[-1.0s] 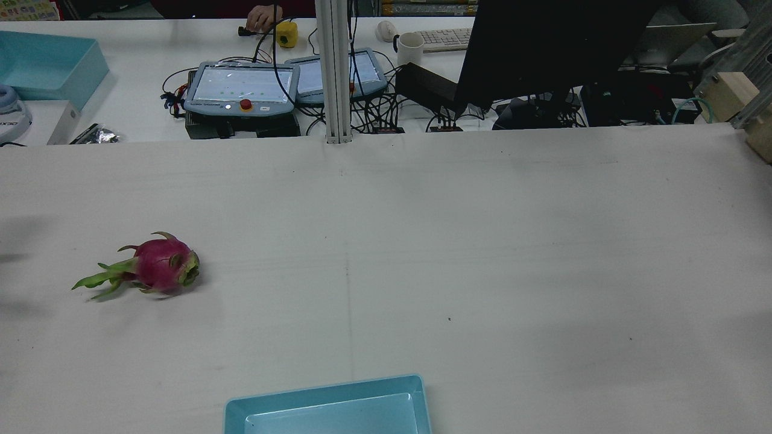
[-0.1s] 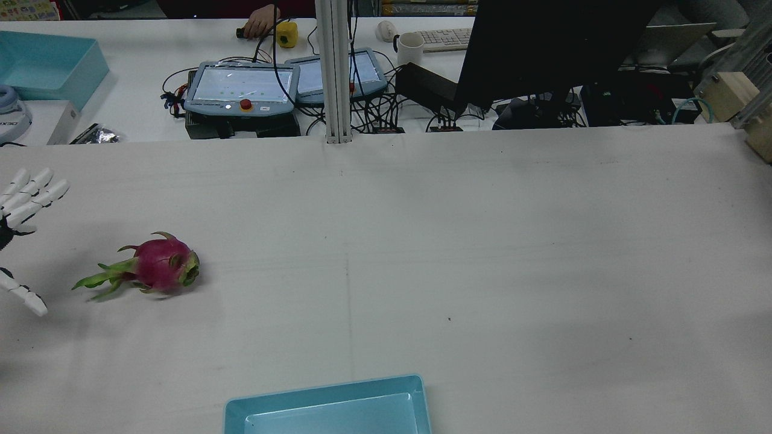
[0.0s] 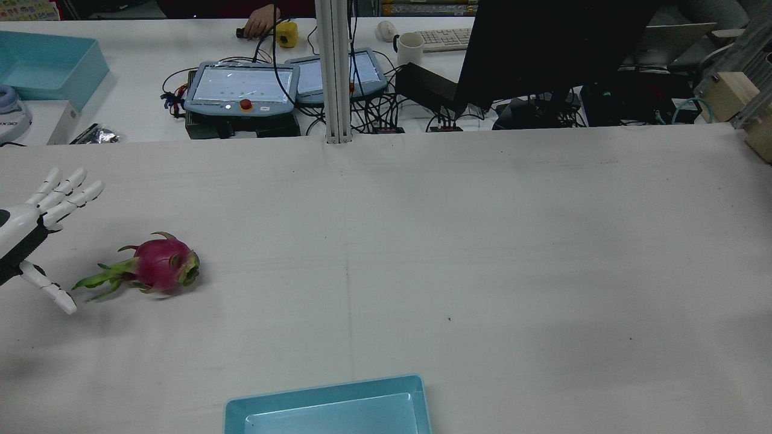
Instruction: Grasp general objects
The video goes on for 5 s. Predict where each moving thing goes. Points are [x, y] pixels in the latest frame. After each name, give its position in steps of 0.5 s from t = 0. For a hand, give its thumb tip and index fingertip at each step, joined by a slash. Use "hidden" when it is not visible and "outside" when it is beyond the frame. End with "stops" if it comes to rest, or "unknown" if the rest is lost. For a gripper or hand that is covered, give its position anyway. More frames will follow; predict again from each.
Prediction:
pink dragon fruit: [157, 265] [157, 265] [158, 265] [165, 265] [176, 265] [177, 266] [188, 276] [186, 276] [190, 275] [197, 275] [205, 275]
white and black robot hand: [74, 311]/[103, 183] [105, 319]/[145, 202] [145, 318]/[172, 208] [180, 309]/[205, 205] [188, 314]/[213, 220] [193, 312]/[210, 235] [209, 302]/[208, 251] [208, 299]/[203, 252] [212, 300]/[211, 249] [218, 303]/[224, 245] [225, 308]/[239, 243]

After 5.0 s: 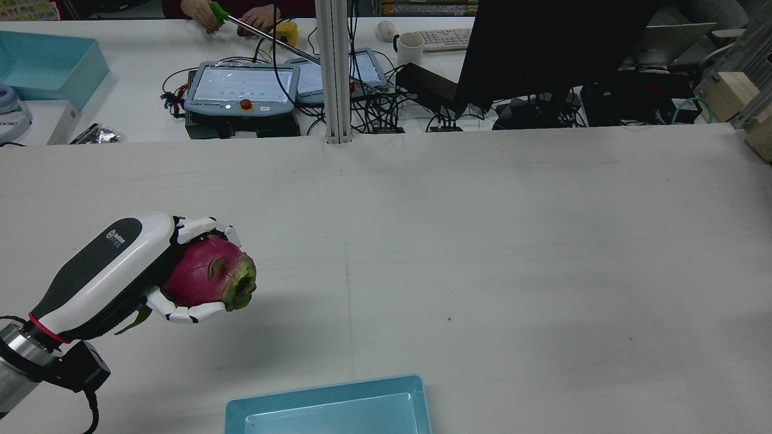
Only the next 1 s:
pink dragon fruit: [204, 274] [237, 327] [264, 380]
white and black robot hand: [224, 306]/[238, 241] [253, 367]/[283, 295] [270, 426]/[313, 345]

